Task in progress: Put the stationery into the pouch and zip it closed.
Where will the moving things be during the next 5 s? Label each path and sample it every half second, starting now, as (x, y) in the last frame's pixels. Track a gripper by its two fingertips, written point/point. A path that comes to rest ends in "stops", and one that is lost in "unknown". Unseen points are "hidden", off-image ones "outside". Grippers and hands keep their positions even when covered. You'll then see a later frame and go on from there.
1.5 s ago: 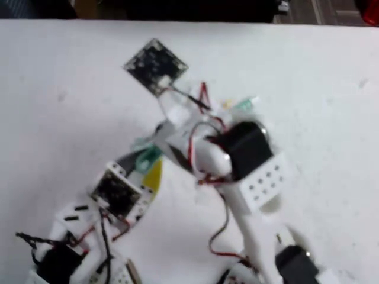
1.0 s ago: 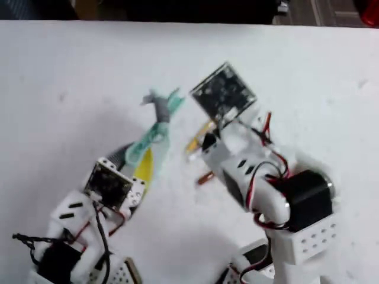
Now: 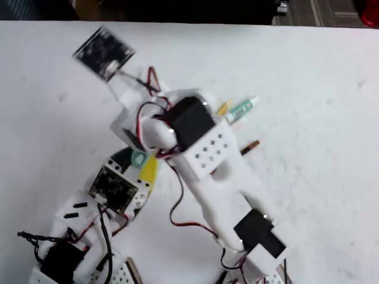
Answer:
teal mesh zipper pouch: (152, 143) (155, 142) (158, 141) (160, 141) stops
left gripper: (144, 144)/(156, 150) (146, 144)/(157, 150) (149, 143)/(158, 150) (150, 143)/(158, 150) (151, 144)/(159, 151) (152, 144)/(160, 151) (150, 143)/(159, 150) (150, 143)/(158, 151) (149, 143)/(158, 151) (149, 143)/(158, 151) (148, 149)/(164, 159)
right gripper: (133, 122)/(140, 117) (155, 120)/(163, 115) (178, 117)/(185, 114) (176, 115)/(183, 111) (150, 127)/(159, 122) (170, 138)/(177, 133) (184, 157)/(193, 146) (173, 172)/(187, 148) (162, 186)/(181, 150) (157, 177)/(173, 147) (153, 147)/(165, 131)

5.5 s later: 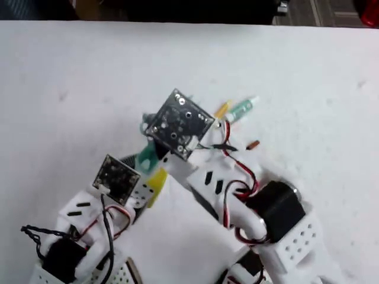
left gripper: (148, 153)/(167, 164) (148, 153)/(169, 162) (147, 153)/(156, 159) (147, 153)/(157, 160) (147, 153)/(157, 160) (142, 151)/(152, 156) (142, 151)/(152, 156) (142, 151)/(151, 156) (142, 151)/(151, 156) (141, 151)/(157, 158) (139, 150)/(162, 159)
right gripper: (153, 128)/(160, 122) (182, 125)/(188, 120) (184, 119)/(189, 115) (221, 96)/(229, 92) (256, 81)/(264, 78) (261, 79)/(272, 75) (211, 114)/(223, 88) (172, 134)/(184, 90) (166, 122)/(177, 89) (167, 121)/(174, 112) (167, 123)/(174, 114)

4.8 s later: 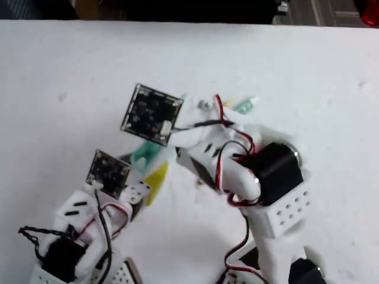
teal mesh zipper pouch: (158, 144) (155, 144) (152, 145) (151, 146) (150, 146) (150, 147) (150, 147) (151, 149) (152, 153) stops
left gripper: (140, 151)/(168, 162) (139, 149)/(154, 155) (137, 151)/(148, 153) (136, 152)/(147, 154) (135, 152)/(147, 154) (135, 152)/(147, 154) (135, 152)/(147, 154) (134, 153)/(150, 156) (132, 154)/(156, 161) (130, 155)/(162, 165) (129, 156)/(164, 164)
right gripper: (168, 124)/(174, 116) (167, 120)/(174, 112) (186, 107)/(192, 101) (212, 93)/(219, 88) (212, 103)/(223, 92) (197, 127)/(213, 104) (182, 152)/(204, 115) (172, 159)/(195, 120) (166, 156)/(187, 121) (160, 153)/(178, 121) (162, 156)/(182, 119)

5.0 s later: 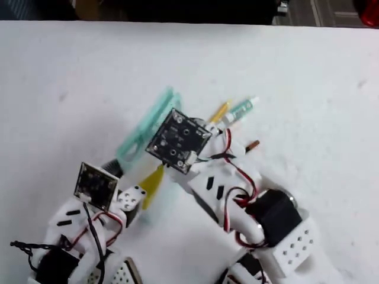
teal mesh zipper pouch: (153, 154) (149, 153) (149, 154) (149, 154) (149, 154) (143, 140) (143, 135) (148, 136) (151, 141) (156, 146) (156, 146)
red and black pen: (229, 162) (229, 162) (229, 162) (229, 162) (229, 162) (229, 162) (229, 162) (229, 162) (229, 162) (229, 164) (235, 171)
left gripper: (129, 156)/(164, 164) (134, 153)/(147, 155) (135, 153)/(147, 155) (135, 153)/(147, 155) (135, 153)/(147, 155) (128, 141)/(141, 141) (128, 135)/(141, 134) (126, 141)/(156, 143) (129, 147)/(160, 153) stops
right gripper: (162, 156)/(182, 119) (173, 134)/(181, 105) (179, 118)/(197, 98) (190, 108)/(202, 95) (200, 97)/(207, 92) (197, 139)/(232, 108) (235, 129)/(270, 116) (250, 134)/(280, 130) (247, 142)/(272, 138) (248, 148)/(265, 146) (248, 149)/(261, 147)

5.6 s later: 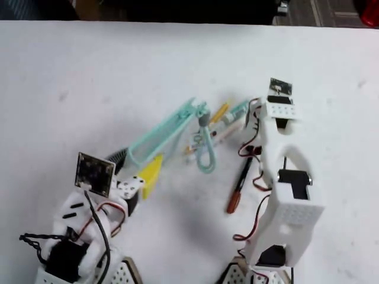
teal mesh zipper pouch: (156, 146) (156, 146) (156, 146) (156, 146) (159, 148) (157, 147) (153, 146) (149, 145) (141, 142) (138, 140) (138, 140)
red and black pen: (242, 179) (258, 151) (285, 128) (237, 127) (183, 103) hidden hidden hidden hidden hidden hidden
left gripper: (131, 147)/(162, 154) (131, 147)/(162, 154) (131, 147)/(162, 154) (131, 147)/(163, 154) (135, 148)/(165, 156) (133, 148)/(163, 156) (129, 148)/(159, 155) (125, 148)/(156, 154) (114, 146)/(149, 147) (110, 144)/(146, 142) (110, 144)/(146, 141)
right gripper: (248, 150)/(256, 150) (261, 115)/(269, 114) (294, 95)/(306, 96) (244, 109)/(255, 102) (173, 87)/(185, 79) (155, 93)/(173, 78) (151, 107)/(175, 84) (146, 120)/(176, 89) (212, 116)/(241, 102) (233, 121)/(255, 115) (229, 125)/(245, 122)

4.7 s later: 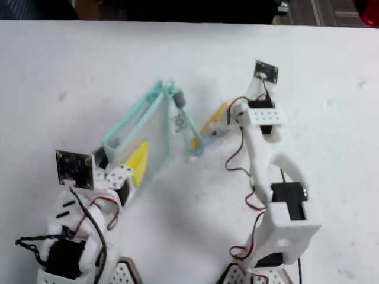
pastel pink and blue pen: (217, 140) (218, 143) (220, 147) (221, 150) (221, 151) (223, 148) (229, 139) (235, 131) (196, 115) (158, 99) (135, 91)
right gripper: (230, 125)/(248, 121) (229, 125)/(243, 123) (227, 126)/(238, 124) (225, 127)/(234, 126) (225, 127)/(233, 126) (227, 122)/(235, 121) (233, 110)/(241, 110) (238, 99)/(247, 99) (195, 87)/(207, 83) (152, 76)/(168, 68) (127, 70)/(145, 60)

